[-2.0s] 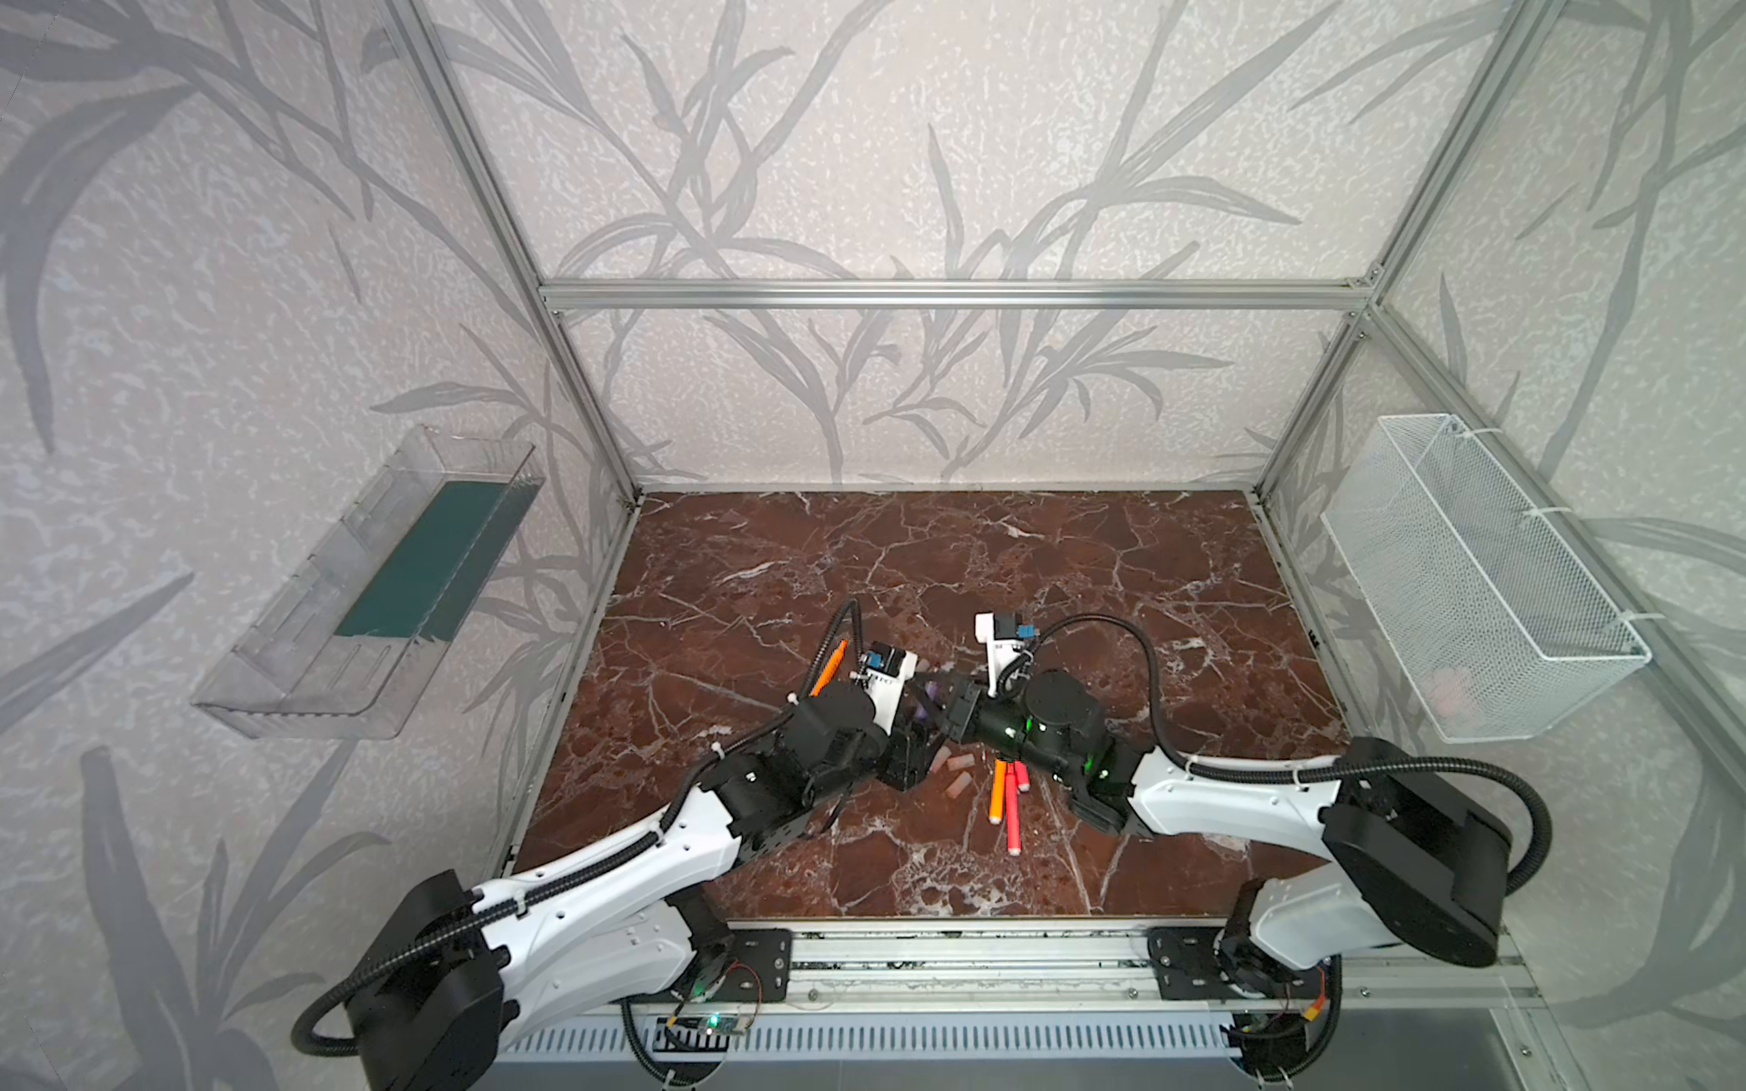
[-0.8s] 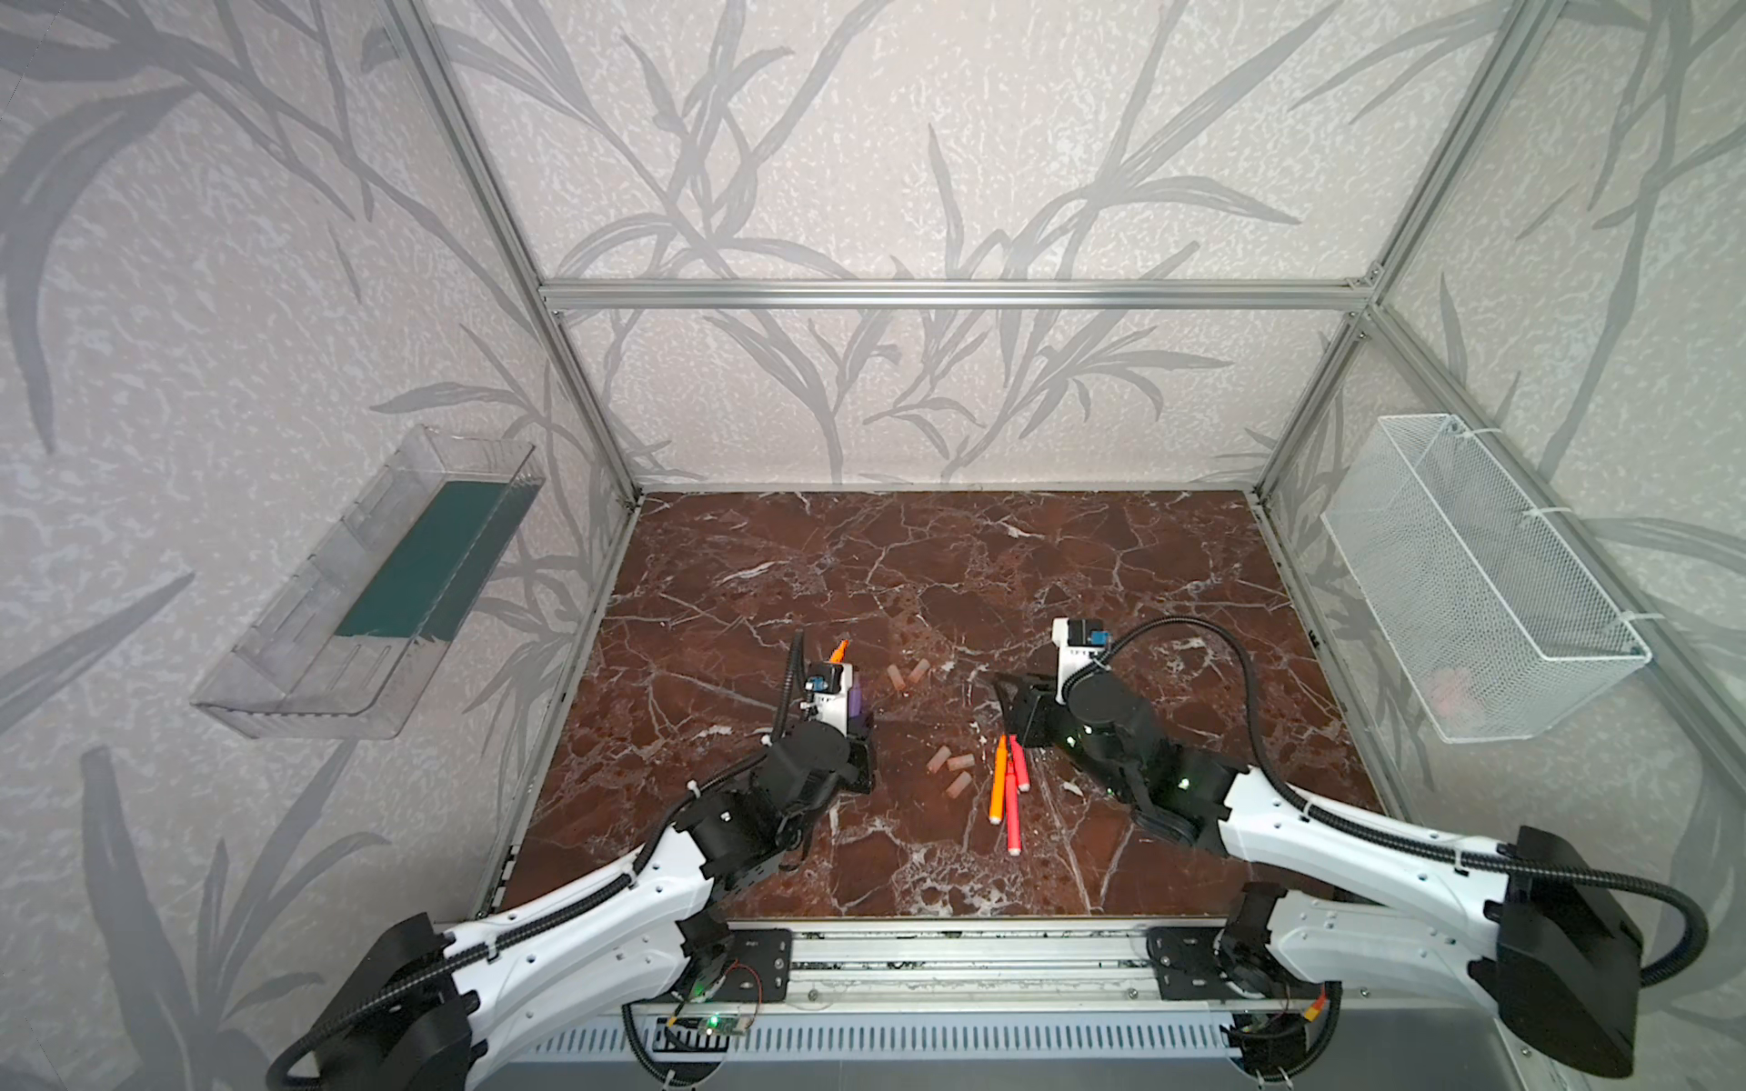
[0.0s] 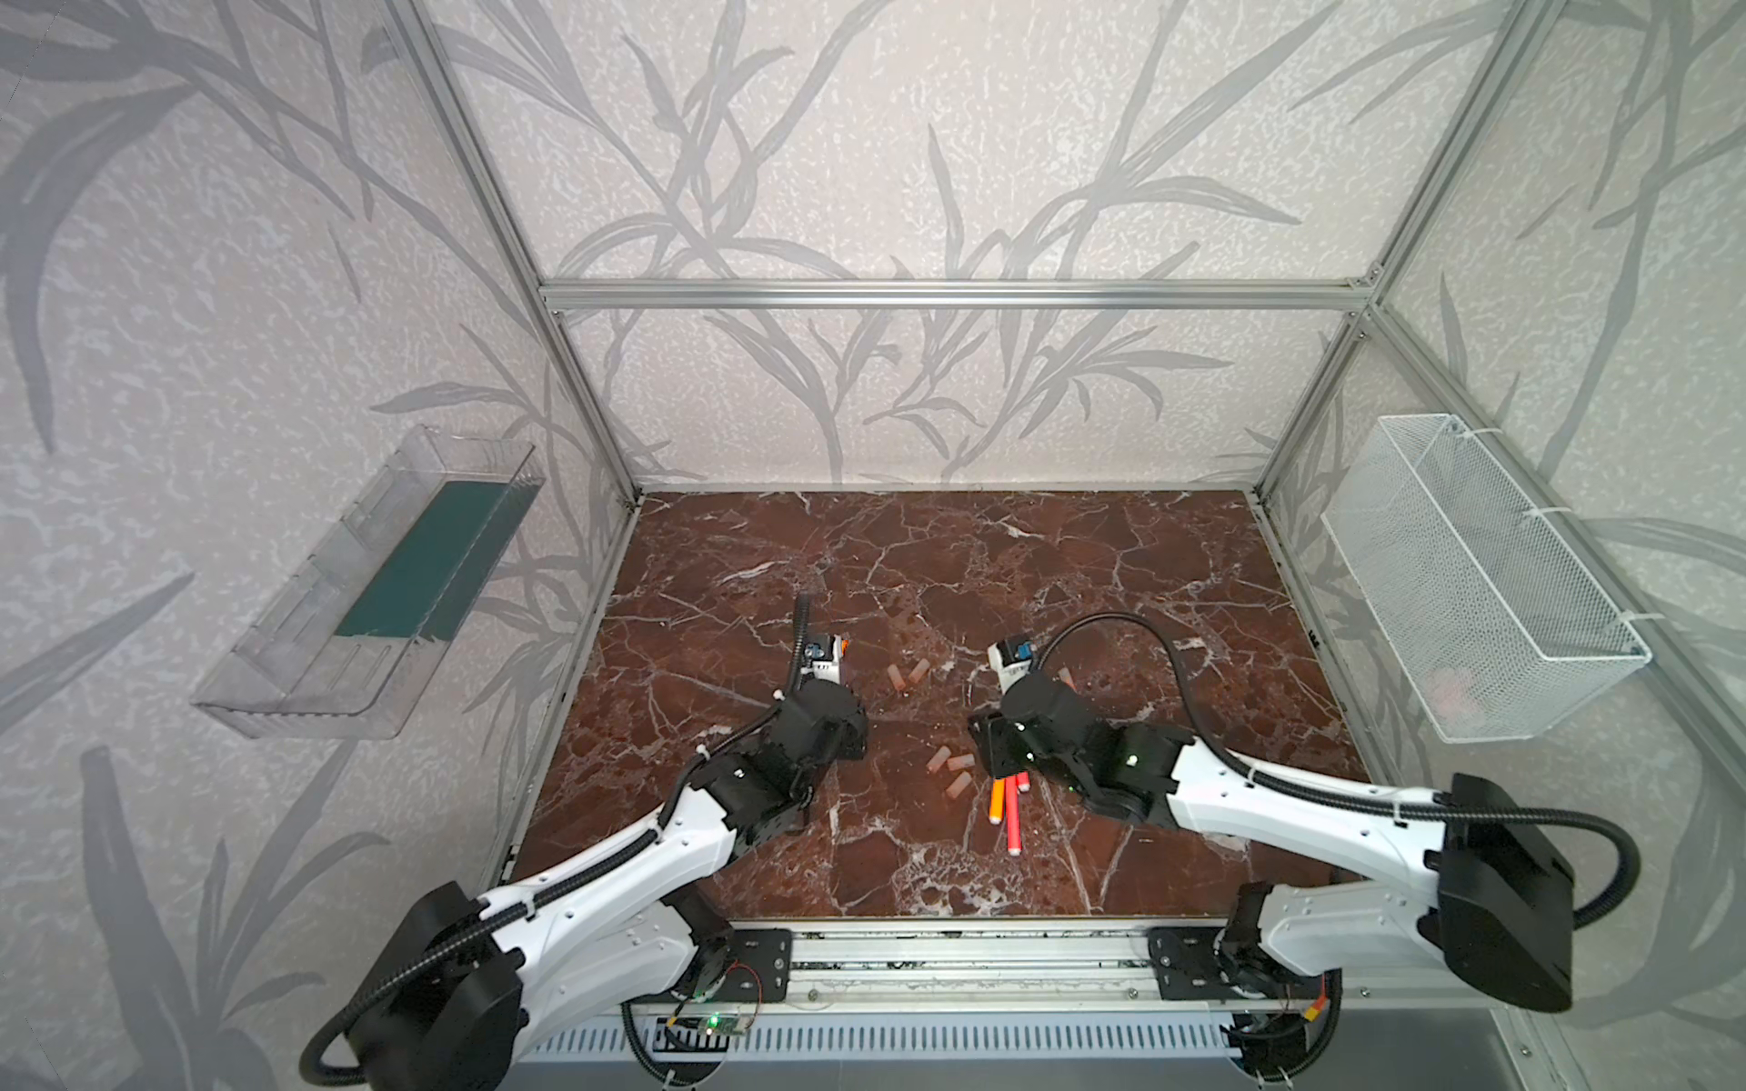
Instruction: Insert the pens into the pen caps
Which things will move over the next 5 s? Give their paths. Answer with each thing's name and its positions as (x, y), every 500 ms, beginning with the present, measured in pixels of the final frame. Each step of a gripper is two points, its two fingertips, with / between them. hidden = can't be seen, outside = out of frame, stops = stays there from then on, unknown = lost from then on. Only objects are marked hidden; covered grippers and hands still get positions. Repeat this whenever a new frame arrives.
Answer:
right gripper: (969, 717)/(982, 739) (949, 753)/(966, 769) (932, 772)/(951, 789) stops

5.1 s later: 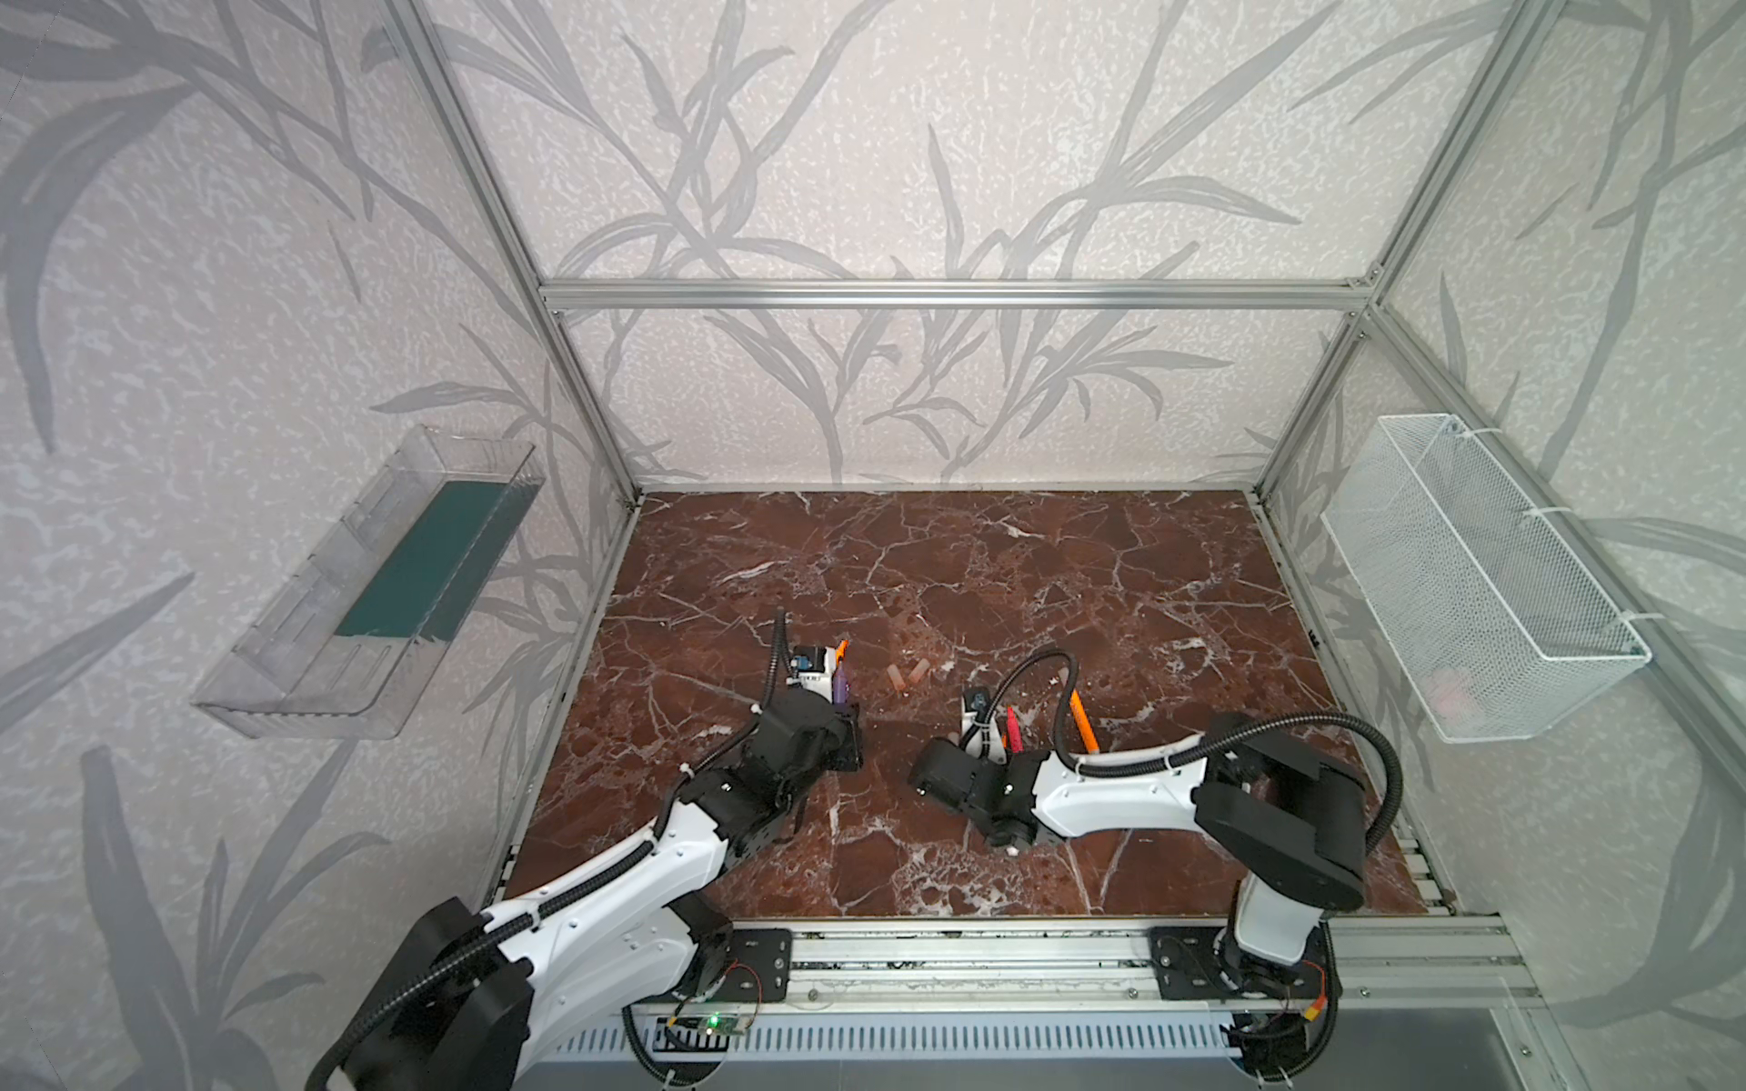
purple pen: (840, 709) (840, 709) (840, 709) (843, 709) (865, 717) (894, 723) (924, 728) (942, 730) stops
left gripper: (832, 723)/(854, 726) (832, 723)/(854, 726) (832, 723)/(854, 726) (835, 723)/(857, 726) (857, 728)/(878, 731) (889, 732)/(910, 737) (922, 737)/(941, 744) (942, 738)/(961, 746) stops
right gripper: (927, 766)/(944, 780) (930, 747)/(947, 761) (930, 734)/(947, 747) (938, 739)/(952, 750) (977, 706)/(985, 720) (970, 684)/(977, 699) (964, 662)/(968, 678) (958, 651)/(961, 667) (952, 655)/(955, 671) stops

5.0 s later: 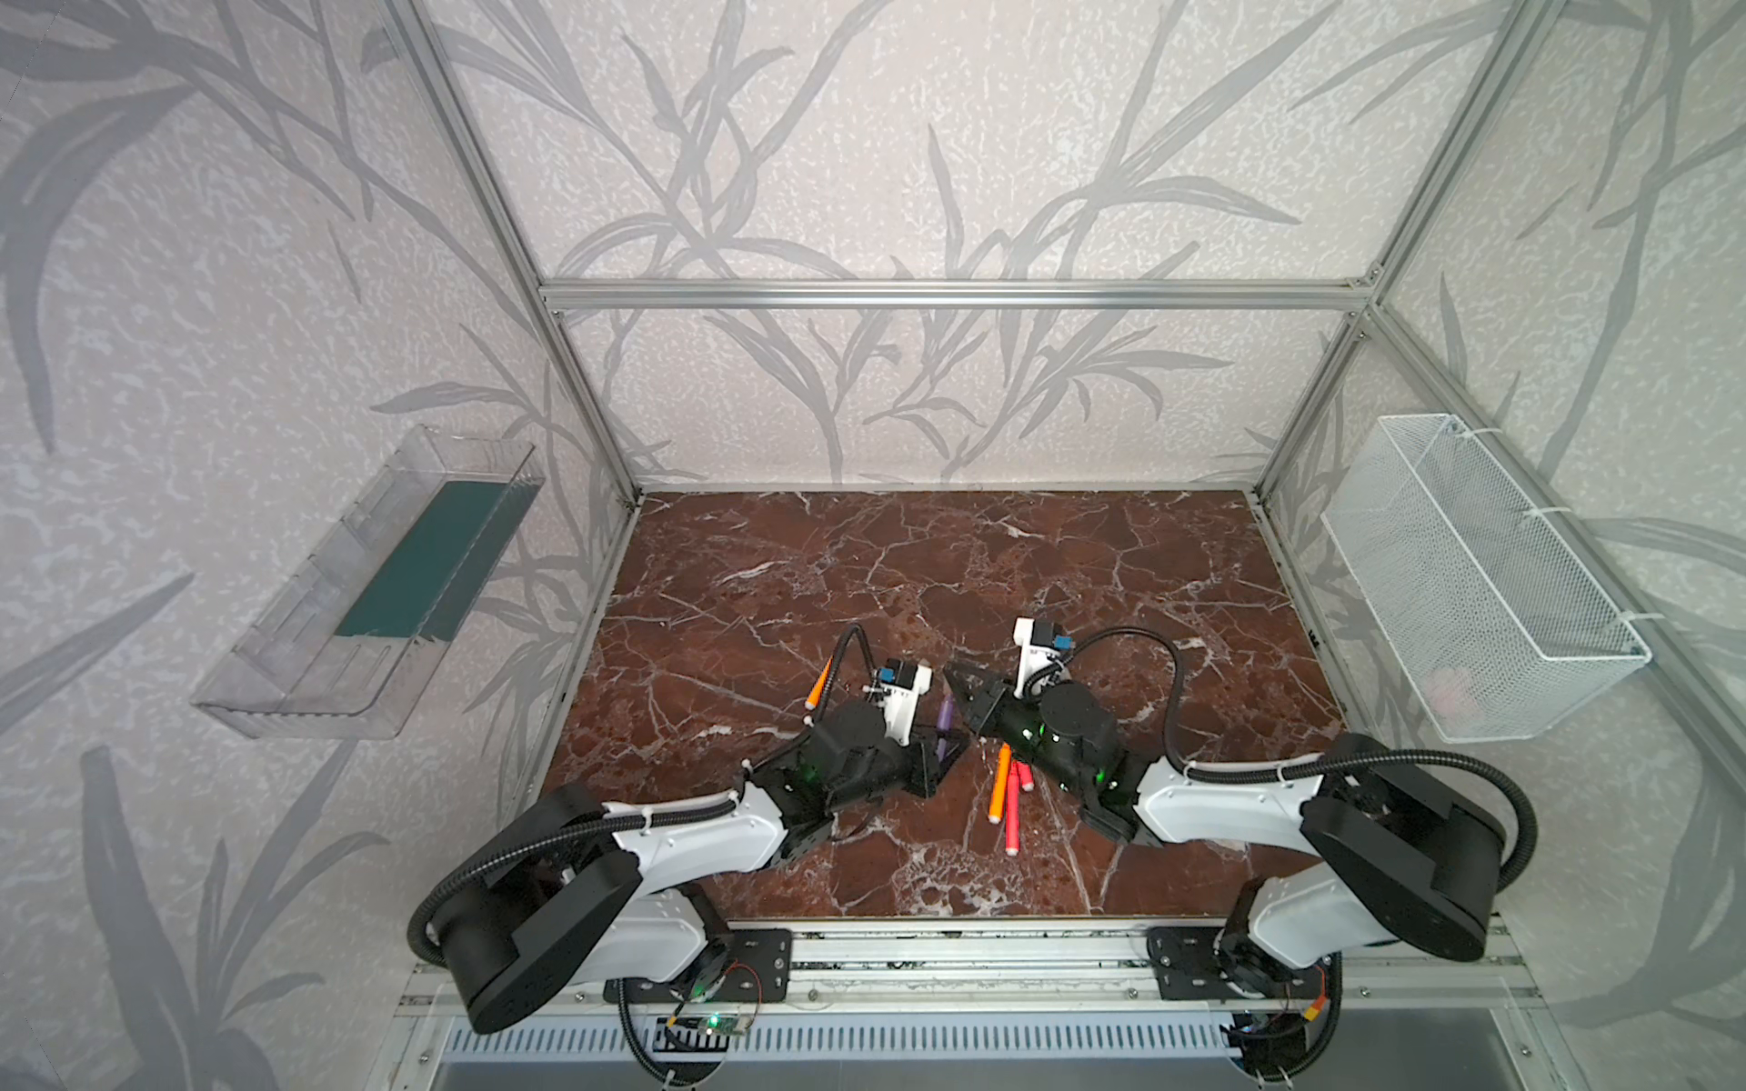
right gripper: (947, 666)/(949, 682) (940, 668)/(943, 684) (939, 670)/(941, 686) (952, 685)/(952, 704) (951, 666)/(951, 685) (941, 652)/(944, 671) (938, 648)/(941, 668) (938, 645)/(941, 665) (940, 659)/(942, 680) (946, 687)/(947, 708) (938, 709)/(949, 723)

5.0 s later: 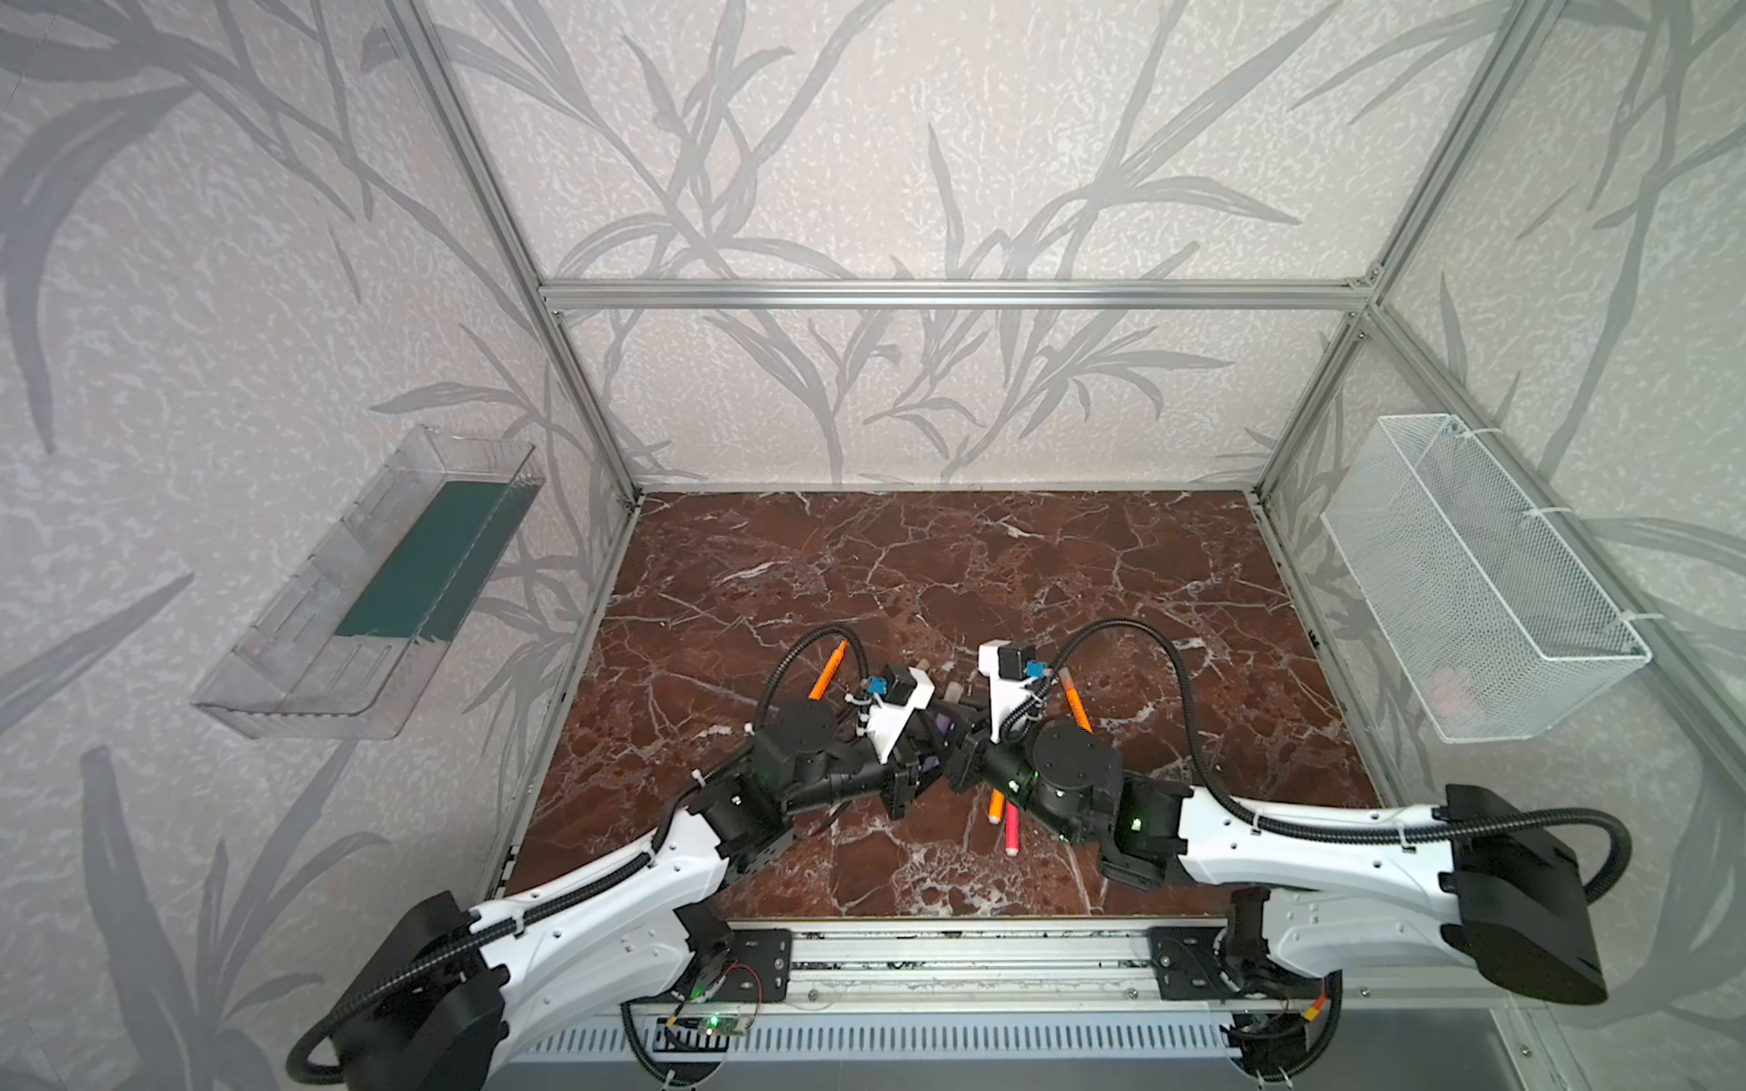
purple pen: (947, 726) hidden (1110, 756) stops
orange pen: (1080, 715) hidden (1078, 709) (1059, 714) (1033, 720) stops
translucent pink pen cap: (955, 693) hidden hidden hidden (1094, 728) (1094, 728) hidden hidden hidden (1094, 728) hidden
left gripper: (933, 742)/(947, 758) (944, 742)/(958, 745) (860, 720)/(884, 725) (829, 702)/(858, 709) (818, 686)/(849, 693) (820, 662)/(852, 673) (825, 655)/(853, 666) (809, 661)/(829, 669) (782, 670)/(804, 676) (778, 681)/(800, 686) (781, 688)/(803, 692)
right gripper: (938, 709)/(949, 723) (1015, 679)/(1023, 696) (1073, 716)/(1090, 721) (1083, 716)/(1104, 719) (1075, 703)/(1099, 706) (1006, 653)/(1017, 673) (908, 569)/(915, 597) (868, 542)/(868, 573) (855, 520)/(850, 550) (881, 543)/(879, 575) (917, 620)/(924, 646)

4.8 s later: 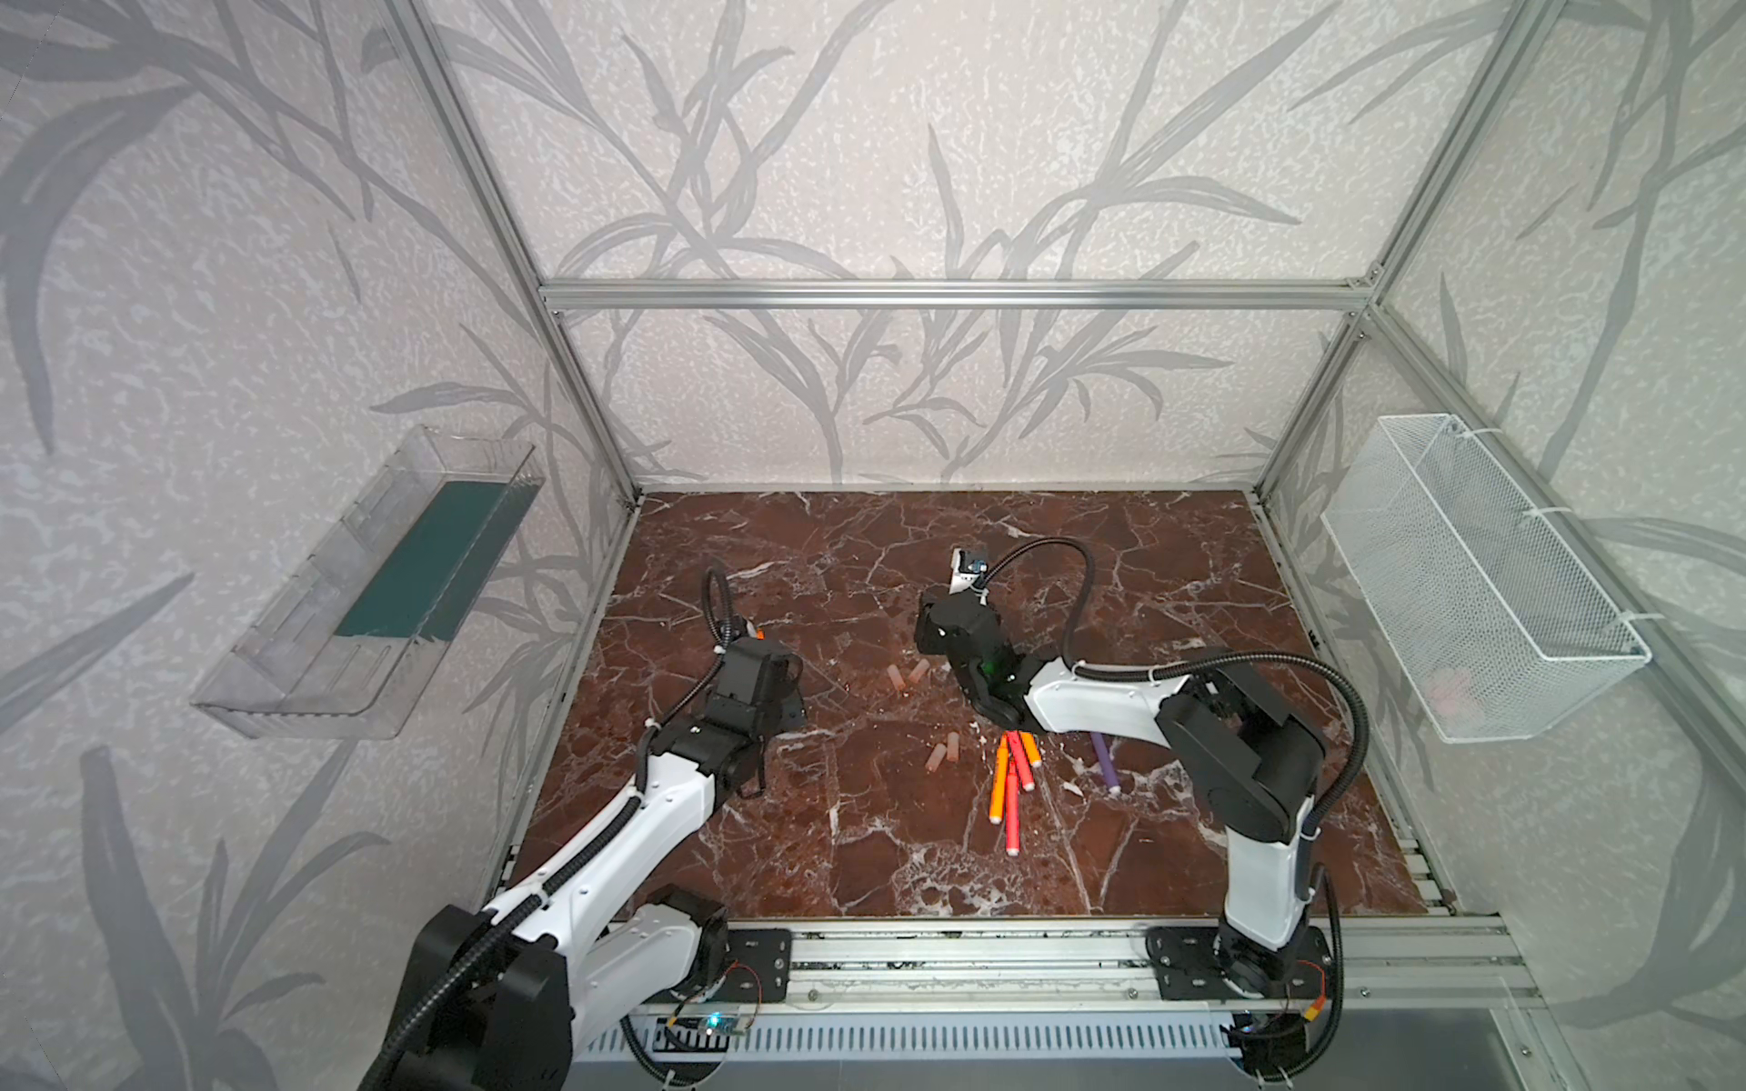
orange pen: hidden (791, 660) (791, 660) (791, 661) (795, 662) (816, 660) (843, 658) (896, 659) (938, 660) stops
translucent pink pen cap: (919, 671) hidden hidden hidden hidden hidden hidden hidden (955, 595) stops
left gripper: (780, 687)/(802, 693) (782, 689)/(804, 691) (783, 690)/(805, 690) (783, 691)/(805, 691) (787, 692)/(808, 692) (806, 688)/(826, 690) (831, 685)/(850, 688) (882, 686)/(899, 692) (922, 687)/(938, 696) stops
right gripper: (922, 611)/(925, 641) (906, 640)/(923, 657) (903, 655)/(925, 668) (909, 663)/(927, 674) (914, 663)/(927, 675) (926, 652)/(936, 665) (937, 638)/(945, 652) (946, 609)/(952, 623) (952, 586)/(958, 600) stops

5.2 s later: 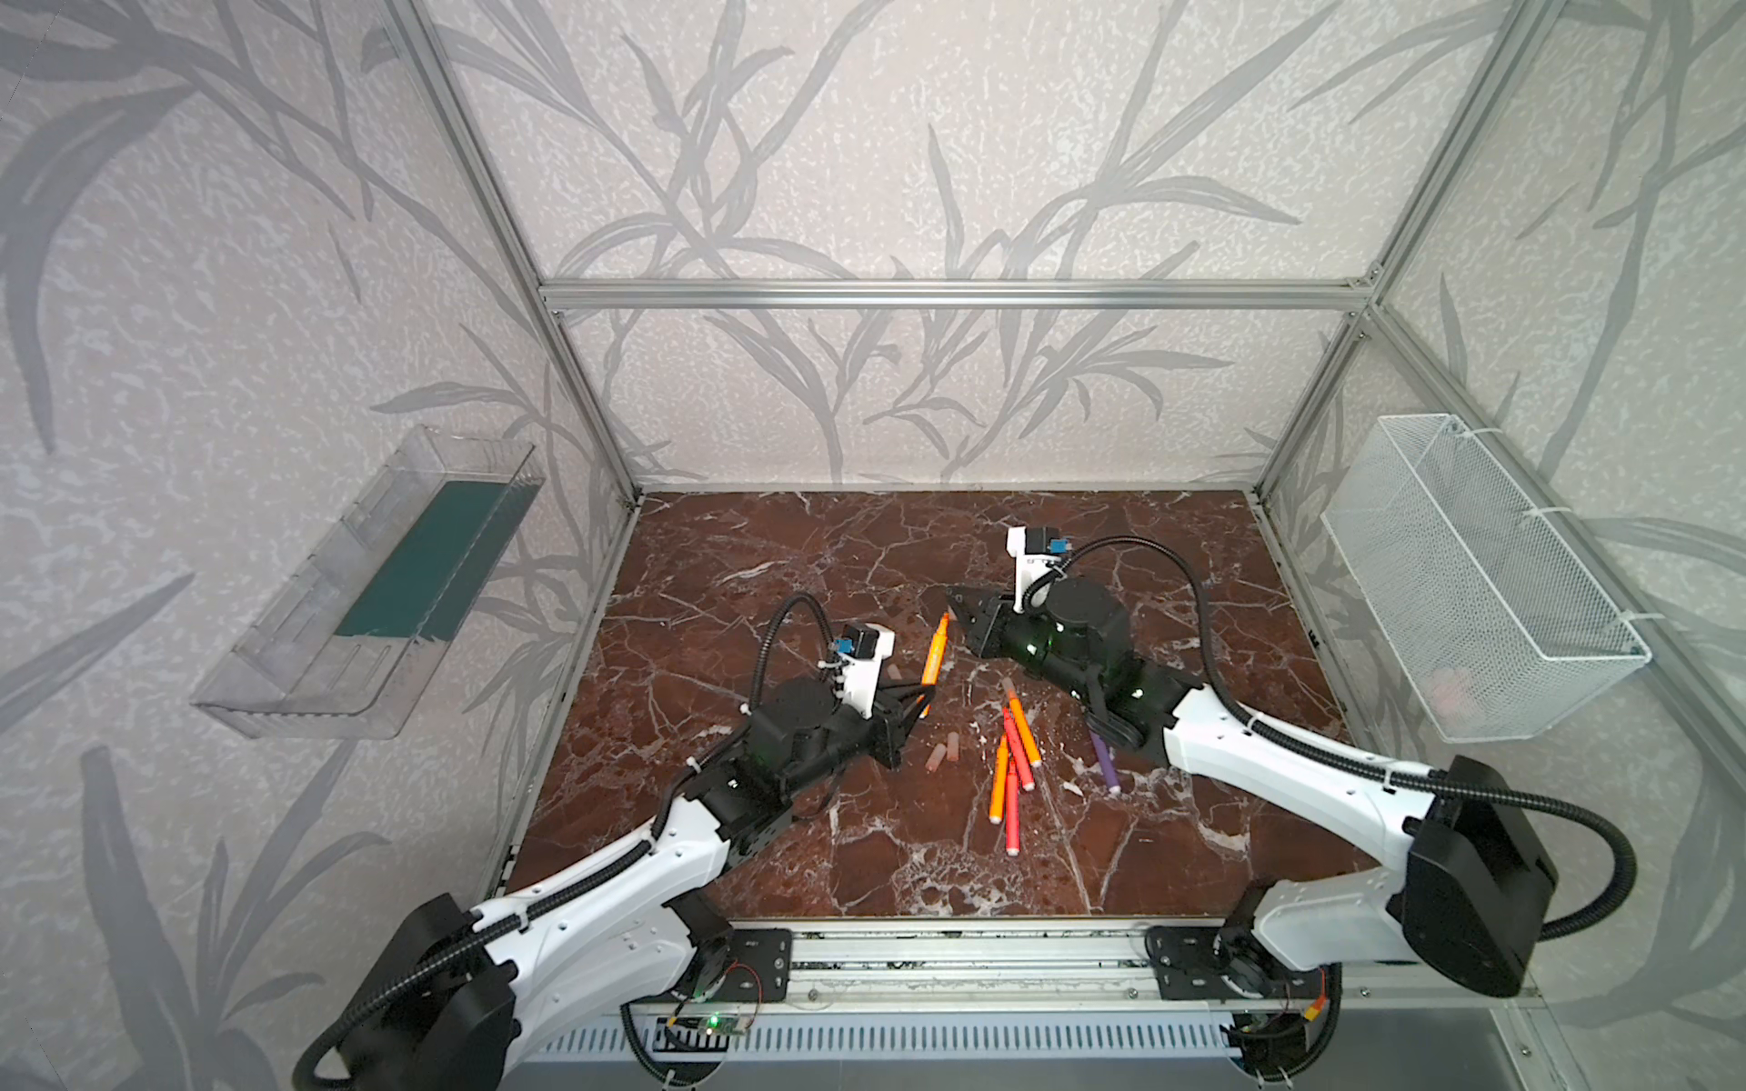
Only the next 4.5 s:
orange pen: (933, 660) (889, 698) (887, 700) (889, 678) (892, 679) (902, 687) (895, 685) (895, 685) (833, 669) (835, 674)
translucent pink pen cap: (952, 600) hidden hidden hidden (927, 666) (905, 668) (903, 668) (906, 668) (969, 693) hidden
left gripper: (917, 687)/(933, 696) (876, 720)/(895, 726) (876, 714)/(897, 719) (876, 704)/(895, 707) (881, 704)/(897, 709) (889, 709)/(908, 714) (889, 709)/(914, 715) (887, 709)/(909, 715) (827, 696)/(849, 699) (829, 700)/(851, 702)
right gripper: (949, 592)/(955, 606) (966, 627)/(974, 641) (955, 670)/(965, 682) (957, 684)/(968, 695) (924, 659)/(933, 675) (897, 662)/(902, 679) (892, 663)/(900, 679) (897, 660)/(903, 677) (925, 650)/(935, 670) (929, 675)/(948, 689)

